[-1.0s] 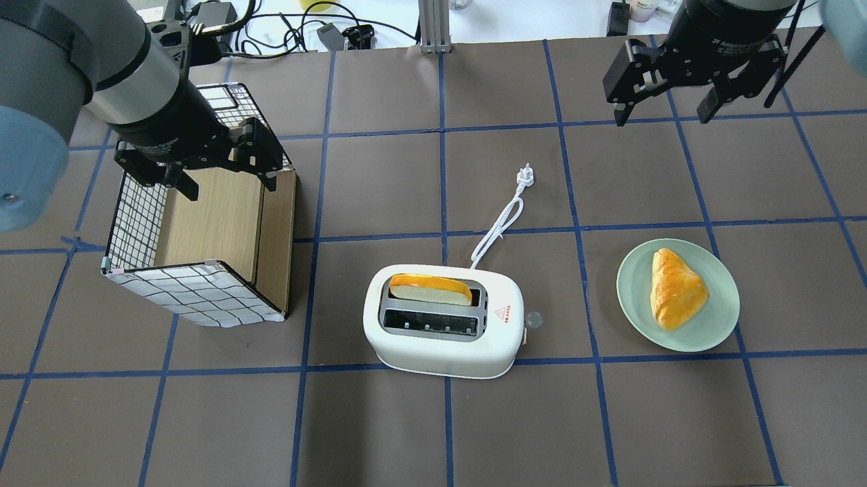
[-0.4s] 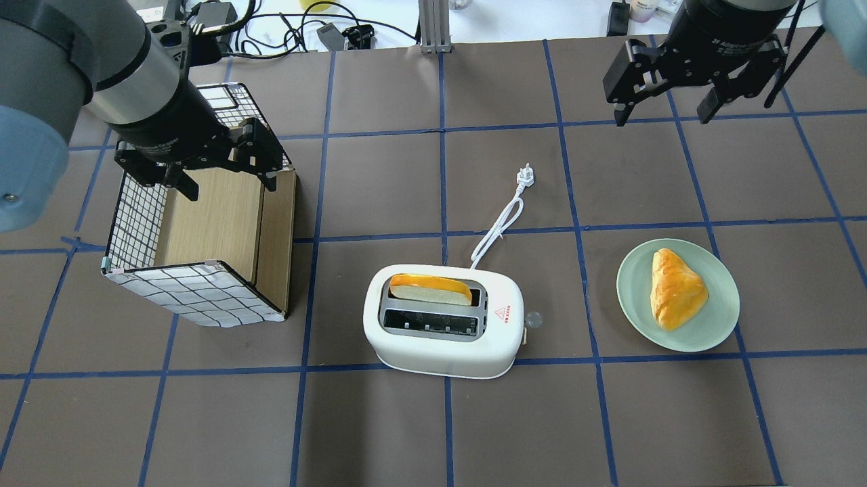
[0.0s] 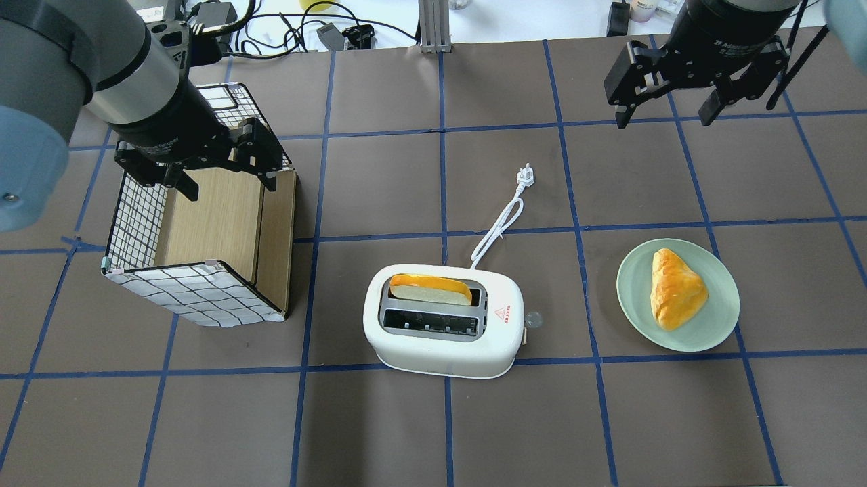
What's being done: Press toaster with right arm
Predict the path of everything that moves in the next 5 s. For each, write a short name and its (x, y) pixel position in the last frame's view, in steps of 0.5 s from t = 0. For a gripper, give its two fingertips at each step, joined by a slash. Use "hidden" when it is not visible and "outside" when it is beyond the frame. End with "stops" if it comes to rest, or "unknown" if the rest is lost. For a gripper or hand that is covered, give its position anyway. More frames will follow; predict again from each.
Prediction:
robot's right gripper: (623, 123)/(701, 121) (642, 186)/(720, 191) (658, 281)/(668, 282) (607, 295)/(607, 295) (567, 299)/(567, 299) (543, 306)/(543, 306) (535, 310)/(535, 310) (533, 315)/(534, 315) (533, 321)/(533, 322) (531, 326)/(532, 326) (532, 329)/(533, 330)

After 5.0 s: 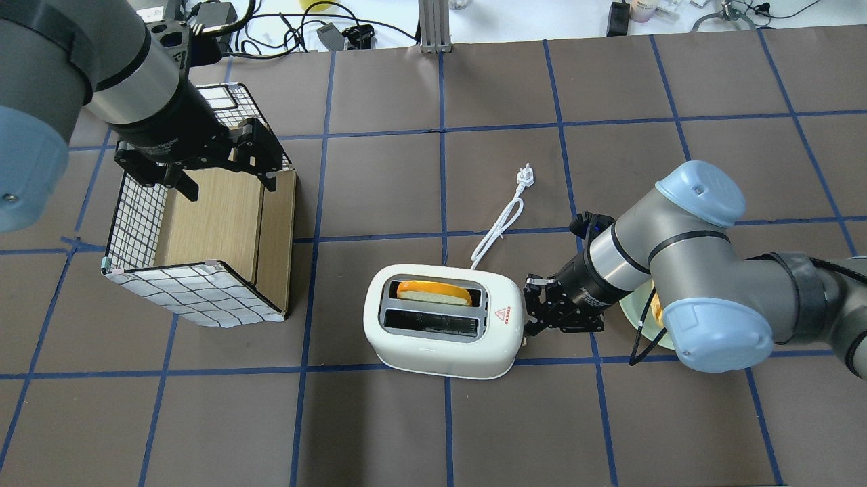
robot's right gripper: (531, 329)/(532, 329) (555, 329)/(555, 329) (587, 307)/(588, 307) (625, 231)/(625, 231) (636, 164)/(672, 160) (620, 147)/(695, 140) (630, 130)/(706, 117) (634, 117)/(711, 102) (626, 107)/(702, 98) (631, 128)/(706, 116) (619, 129)/(692, 118)

